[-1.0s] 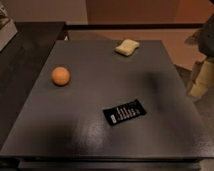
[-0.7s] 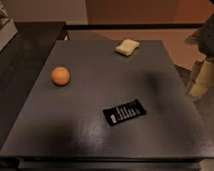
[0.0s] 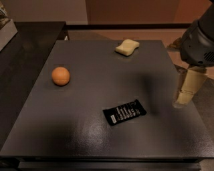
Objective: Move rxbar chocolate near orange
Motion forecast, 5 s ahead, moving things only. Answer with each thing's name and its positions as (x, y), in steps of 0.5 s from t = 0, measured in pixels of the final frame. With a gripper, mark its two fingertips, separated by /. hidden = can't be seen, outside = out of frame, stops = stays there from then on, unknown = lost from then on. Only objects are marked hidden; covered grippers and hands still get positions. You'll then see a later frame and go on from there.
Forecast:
black rxbar chocolate bar: (124, 112) (124, 112) (124, 112) (124, 112) (124, 112) (124, 112) (124, 112) (124, 111) (126, 110) (121, 102) (112, 95)
robot gripper with tan fingers: (177, 106)/(168, 49) (162, 116)/(148, 61) (151, 123)/(134, 70) (143, 128)/(123, 78) (139, 131)/(118, 83) (135, 130)/(117, 90) (132, 125)/(118, 95) (129, 119)/(120, 100) (130, 114)/(122, 101) (124, 104)/(118, 94) (113, 91)/(111, 87)

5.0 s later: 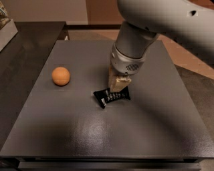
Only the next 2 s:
black rxbar chocolate bar: (112, 95) (99, 93) (87, 90) (78, 87) (73, 85)
robot gripper with tan fingers: (113, 91)/(111, 87) (100, 89)/(98, 84) (88, 86)/(86, 81) (79, 83)/(76, 79) (74, 82)/(72, 77)

